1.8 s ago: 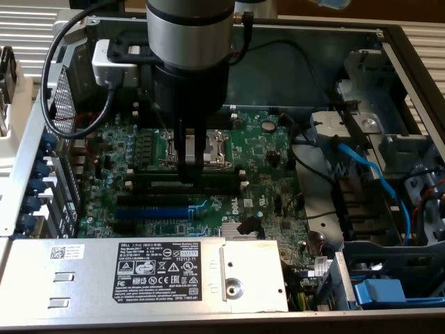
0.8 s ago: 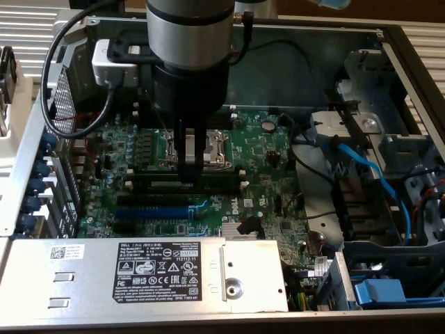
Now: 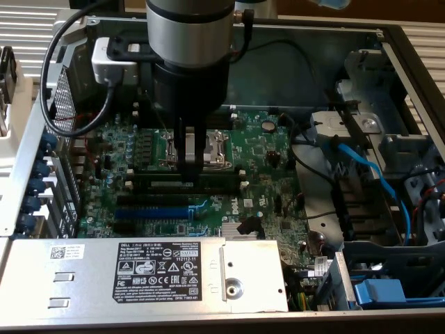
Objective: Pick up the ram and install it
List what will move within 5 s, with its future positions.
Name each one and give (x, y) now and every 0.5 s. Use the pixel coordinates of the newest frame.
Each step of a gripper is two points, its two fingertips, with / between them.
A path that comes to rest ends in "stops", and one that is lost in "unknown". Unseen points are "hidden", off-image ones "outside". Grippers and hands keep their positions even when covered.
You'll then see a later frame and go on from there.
gripper: (190, 170)/(190, 180) (190, 168)/(190, 178) (191, 165)/(190, 176) (191, 164)/(191, 174) (191, 164)/(191, 174) (191, 164)/(191, 174) (191, 166)/(191, 171) stops

